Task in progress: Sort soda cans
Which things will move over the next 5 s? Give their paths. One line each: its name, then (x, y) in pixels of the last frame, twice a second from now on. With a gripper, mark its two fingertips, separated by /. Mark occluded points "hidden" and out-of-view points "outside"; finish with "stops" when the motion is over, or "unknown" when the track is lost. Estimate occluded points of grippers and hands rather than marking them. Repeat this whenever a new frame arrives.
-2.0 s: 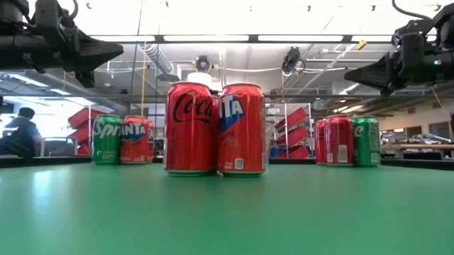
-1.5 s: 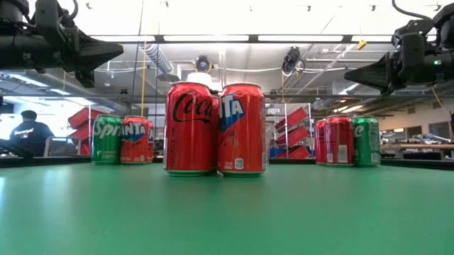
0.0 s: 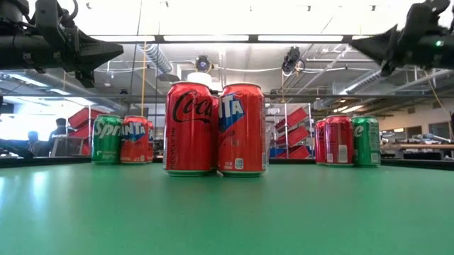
red Coca-Cola can: (340, 141) (340, 141) (340, 141) (340, 141) (340, 141) (340, 141) (339, 141) (338, 140) (328, 119) (281, 81) (252, 88)
robot's right gripper: (350, 41)/(350, 41) (355, 28)/(355, 28) (329, 26)/(331, 31) (310, 31)/(315, 38) (318, 71)/(324, 76) (323, 100)/(332, 103) (328, 114)/(337, 113) (337, 131)/(343, 129) (325, 112)/(329, 114) (280, 53)/(285, 57) (247, 76)/(253, 77)

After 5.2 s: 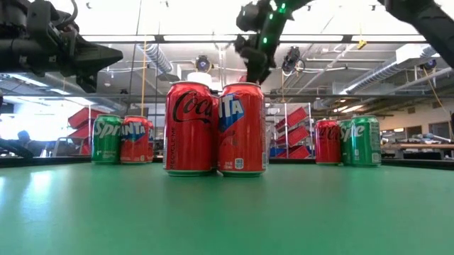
red Coca-Cola can: (328, 142) (328, 142) (328, 142) (328, 142) (328, 142) (328, 142) (328, 142) (322, 134) (309, 116) (296, 98) (287, 97)
robot's left gripper: (122, 57)/(122, 55) (124, 67)/(124, 66) stops
robot's right gripper: (247, 90)/(253, 91) (254, 127)/(260, 126) (252, 134)/(260, 133) (251, 133)/(258, 131) (252, 120)/(260, 118) (275, 96)/(281, 97) (310, 108)/(315, 107) (323, 124)/(328, 122) (328, 131)/(332, 130) (304, 91)/(308, 92) (270, 60)/(274, 63)

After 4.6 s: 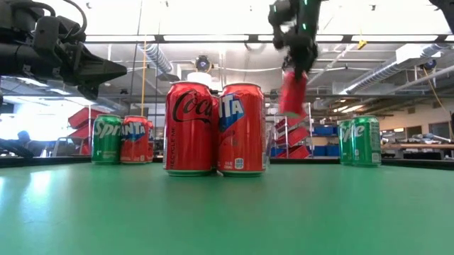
red Coca-Cola can: (293, 94) (286, 98) (279, 102) (273, 107) (274, 112) (271, 117) (266, 128) (265, 131) (264, 132) (263, 132) (260, 128)
clear plastic bin: (227, 145) (232, 145) (237, 145) stops
robot's right gripper: (295, 78)/(299, 80) (268, 65)/(272, 67) (266, 90)/(269, 91) (276, 91)/(278, 93) (272, 93)/(277, 95) (268, 103)/(282, 105) (264, 116)/(282, 118) (263, 122)/(282, 124) (261, 122)/(281, 125) (262, 123)/(279, 124) (256, 112)/(268, 112)

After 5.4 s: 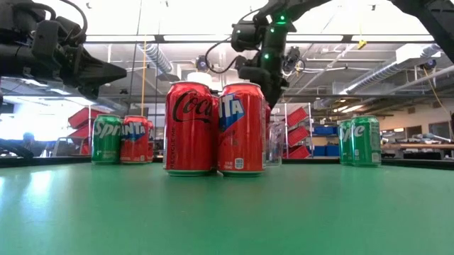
red Coca-Cola can: (258, 124) (265, 138) stops
robot's left gripper: (126, 74)/(125, 73) (126, 76)/(125, 76) (126, 77)/(125, 77) (126, 76)/(125, 75) (126, 76)/(125, 75) (126, 76)/(125, 75) (126, 76)/(125, 75) (126, 76)/(125, 75) (126, 75)/(126, 74) (128, 60)/(128, 59) (142, 40)/(142, 40)
robot's right gripper: (257, 114)/(267, 114) (264, 126)/(273, 125) (262, 122)/(274, 120) (269, 100)/(279, 100) (215, 63)/(229, 82) (182, 24)/(195, 55) (193, 42)/(202, 60) (218, 84)/(218, 84) (231, 60)/(231, 60) (244, 63)/(244, 63) (246, 64)/(246, 64)

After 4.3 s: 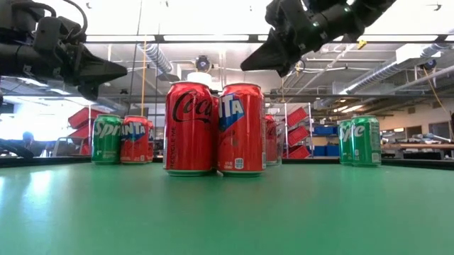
robot's left gripper: (126, 72)/(126, 71) (137, 49)/(137, 48) (134, 58)/(134, 57) (103, 90)/(104, 90) (100, 104)/(101, 104) (100, 105)/(105, 107) (93, 112)/(97, 117) (94, 118)/(100, 119) (96, 119)/(105, 119) (113, 100)/(120, 100) (116, 107)/(120, 107)
robot's right gripper: (242, 67)/(242, 67) (246, 63)/(246, 63) (246, 64)/(246, 65) (246, 64)/(246, 65) (249, 72)/(250, 73) (251, 76)/(251, 76) (251, 75)/(251, 75) (251, 73)/(251, 74) stops

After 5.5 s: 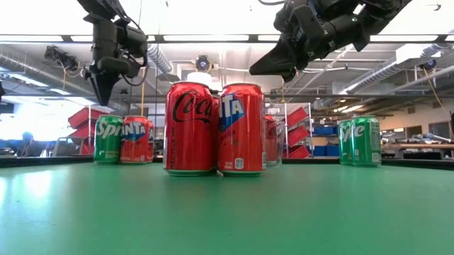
robot's left gripper: (102, 107)/(104, 106) (103, 107)/(106, 106) (99, 115)/(107, 114) (101, 117)/(109, 117) (102, 118)/(111, 117) (103, 120)/(110, 119) (91, 118)/(98, 116) (115, 106)/(118, 106) (102, 117)/(102, 117) (98, 117)/(98, 117) (104, 116)/(104, 116)

